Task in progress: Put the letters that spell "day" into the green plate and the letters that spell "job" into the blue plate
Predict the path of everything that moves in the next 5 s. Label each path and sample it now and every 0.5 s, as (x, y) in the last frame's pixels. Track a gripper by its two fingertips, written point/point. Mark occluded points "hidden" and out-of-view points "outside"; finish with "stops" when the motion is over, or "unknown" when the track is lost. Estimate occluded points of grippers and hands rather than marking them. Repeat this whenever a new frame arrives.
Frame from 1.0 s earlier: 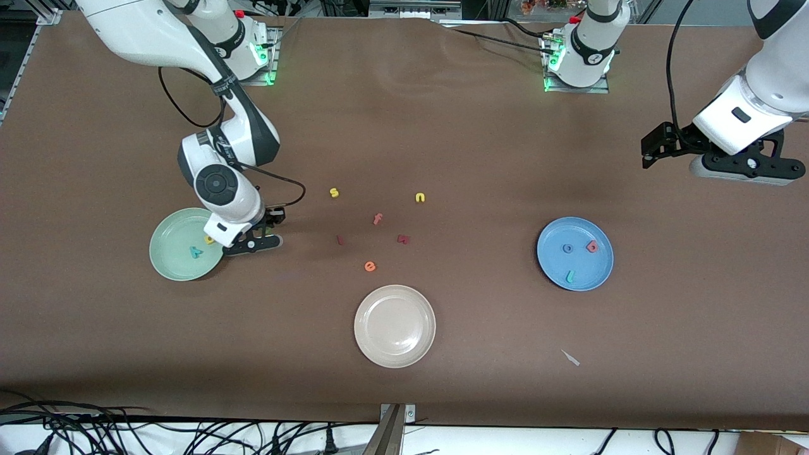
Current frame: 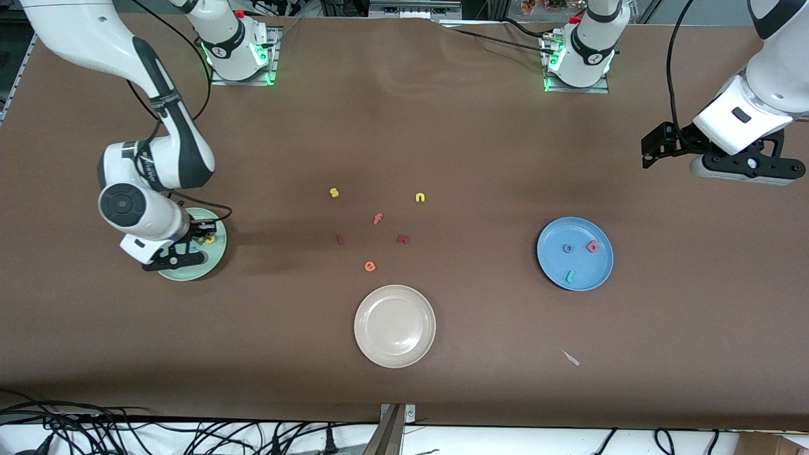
robot's right gripper: (192, 238)/(206, 236) (176, 239)/(208, 235) (185, 235)/(222, 231) (194, 227)/(232, 225) (196, 224)/(234, 222) (195, 224)/(234, 222) (180, 215)/(222, 213) (168, 203)/(212, 202) (130, 185)/(180, 184) (111, 171)/(161, 171) (118, 170)/(166, 170)

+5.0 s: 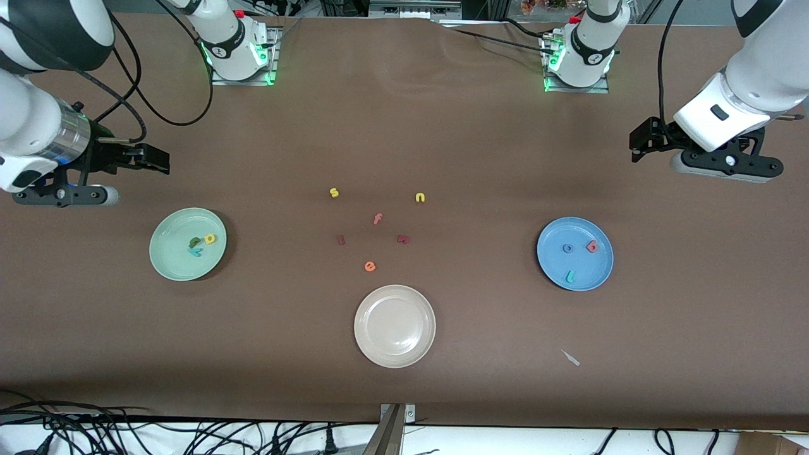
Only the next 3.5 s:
robot's left gripper: (635, 157)/(686, 165) (639, 158)/(690, 164) (661, 148)/(713, 156) (659, 148)/(711, 156) (659, 148)/(710, 156) (660, 148)/(711, 156) (663, 148)/(715, 156) (673, 149)/(725, 155)
robot's right gripper: (118, 170)/(166, 170) (117, 171)/(164, 171) (117, 171)/(164, 171) (110, 180)/(158, 181) (95, 173)/(143, 175) (96, 171)/(144, 171) (100, 165)/(147, 165) (99, 162)/(146, 162)

